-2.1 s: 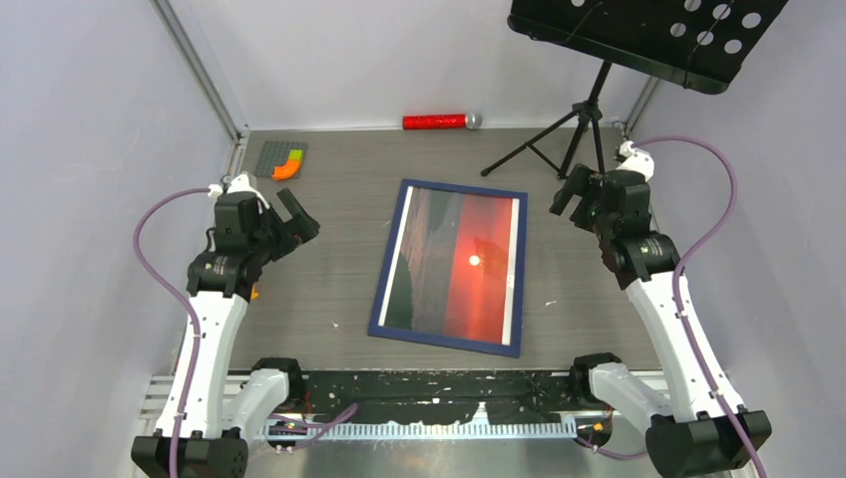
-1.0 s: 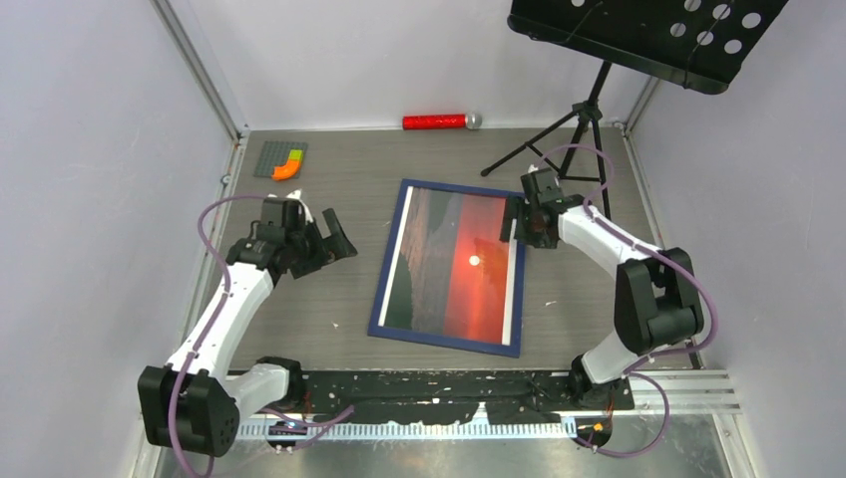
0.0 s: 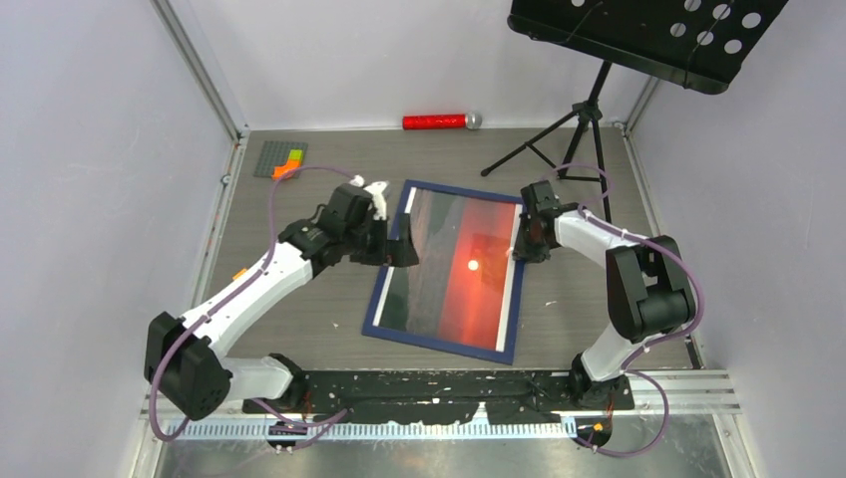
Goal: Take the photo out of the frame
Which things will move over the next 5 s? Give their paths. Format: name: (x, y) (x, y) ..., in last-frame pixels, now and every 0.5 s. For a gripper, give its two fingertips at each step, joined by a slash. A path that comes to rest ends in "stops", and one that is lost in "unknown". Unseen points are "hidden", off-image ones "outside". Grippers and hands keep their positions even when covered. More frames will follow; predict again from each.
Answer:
blue picture frame with sunset photo and brown backing: (452, 268) (447, 265) (420, 269) (419, 269) (419, 269) (412, 269) (399, 271) (392, 266) (386, 255) (403, 241) (449, 222)
robot's left gripper: (383, 257)/(418, 260) (462, 267)/(495, 294) (468, 270)/(499, 303) (391, 271)/(428, 293) (352, 271)/(390, 274) (390, 282)/(421, 300) (440, 296)/(469, 330) (433, 293)/(446, 308) (428, 282)/(431, 285) (406, 248)/(411, 251) (425, 199)/(430, 201)
robot's right gripper: (516, 258)/(523, 260) (513, 253)/(521, 255) (490, 230)/(490, 230) (485, 258)/(511, 260) (471, 286)/(491, 288) (471, 285)/(477, 287) (460, 284)/(467, 286) (452, 277)/(459, 280) (428, 245)/(463, 260) (509, 169)/(543, 188) (532, 203)/(569, 215)

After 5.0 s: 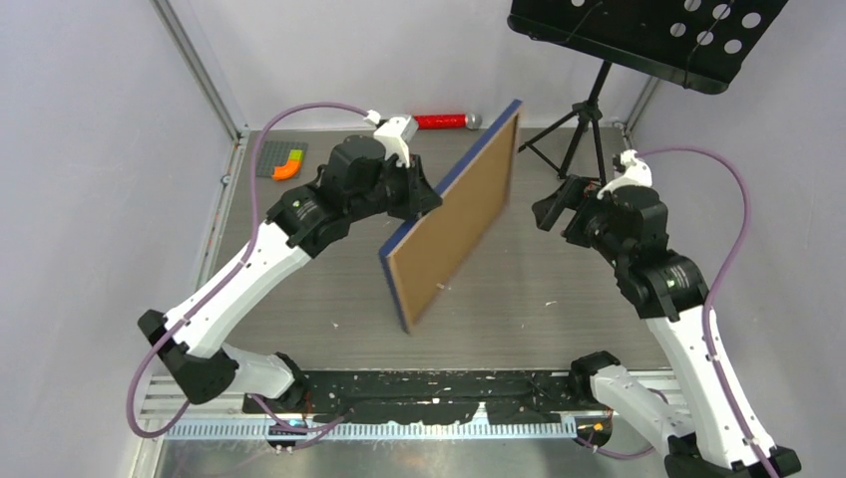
blue picture frame with sunset photo and brown backing: (453, 221) (481, 278) (482, 298) (482, 298) (467, 280) (468, 280) (468, 280) (468, 280) (467, 280) (464, 279) (459, 275)
robot's left gripper: (434, 196)/(439, 197) (412, 232)/(416, 230) (379, 268)/(390, 261) (406, 251)/(438, 249) (399, 270)/(416, 269) (400, 284)/(403, 284) (400, 284)/(403, 283) (400, 284)/(403, 284) (400, 285)/(402, 284) (398, 283)/(400, 282) (392, 287)/(395, 287)
robot's right gripper: (536, 205)/(573, 216) (540, 218)/(578, 229) (518, 244)/(554, 253) (540, 286)/(570, 309) (520, 247)/(538, 258) (517, 244)/(546, 252) (437, 293)/(446, 279) (412, 323)/(415, 308) (404, 312)/(407, 302) (405, 301)/(406, 300) (416, 292)/(416, 291)

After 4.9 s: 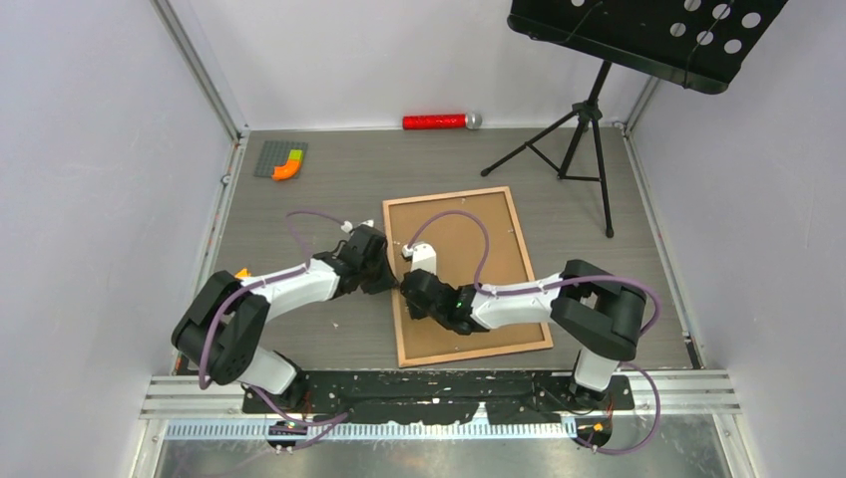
blue picture frame with sunset photo and brown backing: (460, 275) (456, 279) (453, 284) (452, 285) (452, 285) (451, 287) (448, 292) (449, 292) (449, 292) (449, 292) (441, 290)
robot's left gripper: (394, 286)/(397, 285) (389, 292)/(392, 291) (357, 249)/(393, 242) (361, 215)/(391, 212) (362, 234)/(383, 231) (375, 247)/(382, 246) (372, 266)/(373, 265) (355, 284)/(367, 277) (347, 261)/(368, 249) (360, 264)/(368, 260) (357, 266)/(358, 265)
robot's right gripper: (410, 298)/(411, 298) (426, 287)/(446, 282) (421, 240)/(458, 226) (438, 253)/(474, 242) (442, 257)/(478, 246) (444, 261)/(480, 251) (419, 283)/(443, 256) (384, 281)/(394, 249) (379, 274)/(386, 244) (385, 267)/(403, 242) (380, 268)/(403, 244)

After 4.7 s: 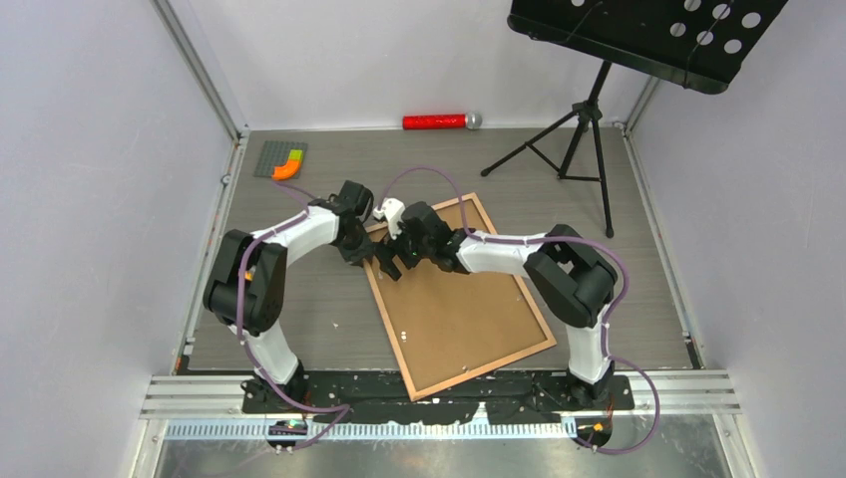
blue picture frame with sunset photo and brown backing: (449, 292) (433, 288) (429, 288) (425, 285) (429, 278) (449, 291) (461, 298) stops
robot's left gripper: (366, 262)/(367, 261) (340, 281)/(340, 280) (340, 315)/(352, 302) (317, 296)/(350, 271) (307, 276)/(341, 256) (316, 301)/(349, 284) (342, 307)/(367, 292) (354, 272)/(366, 266) (363, 269)/(364, 268) stops
robot's right gripper: (381, 269)/(401, 244) (404, 254)/(436, 238) (496, 283)/(533, 293) (506, 299)/(533, 309) (518, 272)/(524, 273) (520, 241)/(525, 239) (529, 243)/(538, 239) (469, 248)/(494, 222) (381, 298)/(388, 268) (374, 298)/(379, 273) (372, 290)/(375, 284)

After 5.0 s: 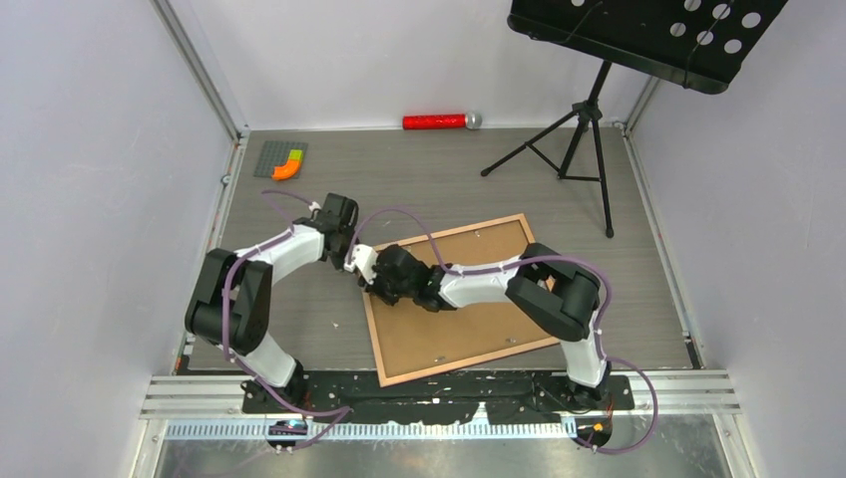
blue picture frame with sunset photo and brown backing: (457, 296) (458, 297) (453, 297) (441, 292) (442, 292) (438, 289) (434, 282) (442, 275) stops
robot's left gripper: (363, 267)/(364, 266) (361, 267)/(363, 266) (353, 280)/(354, 279) (322, 294)/(355, 274) (336, 249)/(370, 237) (345, 270)/(368, 262) (346, 297)/(362, 290) (359, 316)/(378, 306) (360, 269)/(379, 261) (375, 269)/(378, 267) (374, 269)/(377, 268)
robot's right gripper: (372, 289)/(375, 284) (389, 273)/(391, 272) (398, 272)/(430, 257) (485, 261)/(522, 268) (528, 314)/(561, 334) (513, 289)/(536, 298) (493, 240)/(512, 243) (467, 212)/(499, 209) (404, 279)/(422, 253) (372, 305)/(381, 278) (375, 302)/(382, 278)

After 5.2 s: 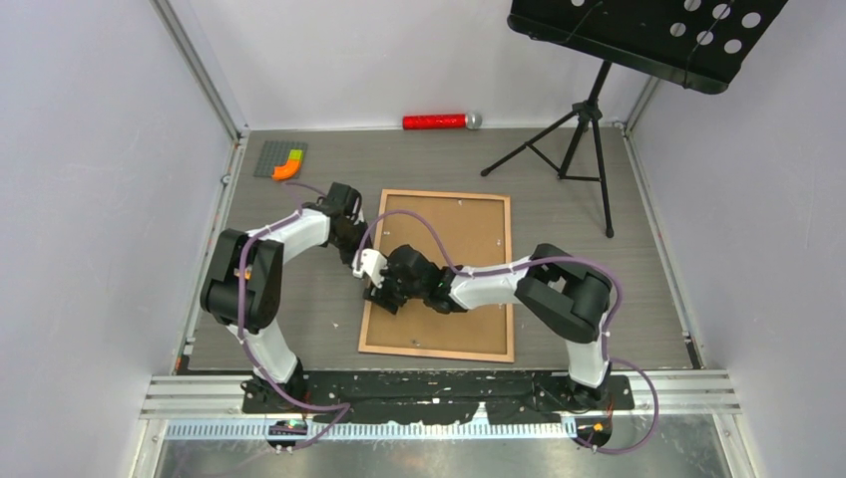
blue picture frame with sunset photo and brown backing: (440, 275) (436, 276) (438, 277) (432, 284) (427, 283) (427, 280) (427, 278) (427, 277) (428, 277) (435, 278) (463, 286)
robot's left gripper: (374, 269)/(377, 268) (371, 268)/(374, 267) (370, 271)/(374, 270) (362, 286)/(365, 285) (359, 287)/(362, 285) (370, 307)/(373, 305) (362, 334)/(389, 324) (325, 284)/(353, 266) (332, 273)/(342, 267) (346, 274)/(350, 272) (369, 283)/(372, 281)
robot's right gripper: (373, 301)/(380, 281) (373, 288)/(376, 285) (402, 269)/(413, 266) (463, 248)/(497, 248) (488, 265)/(498, 265) (479, 238)/(483, 237) (464, 237)/(480, 228) (455, 219)/(483, 202) (433, 244)/(458, 223) (423, 259)/(445, 235) (405, 290)/(410, 256)

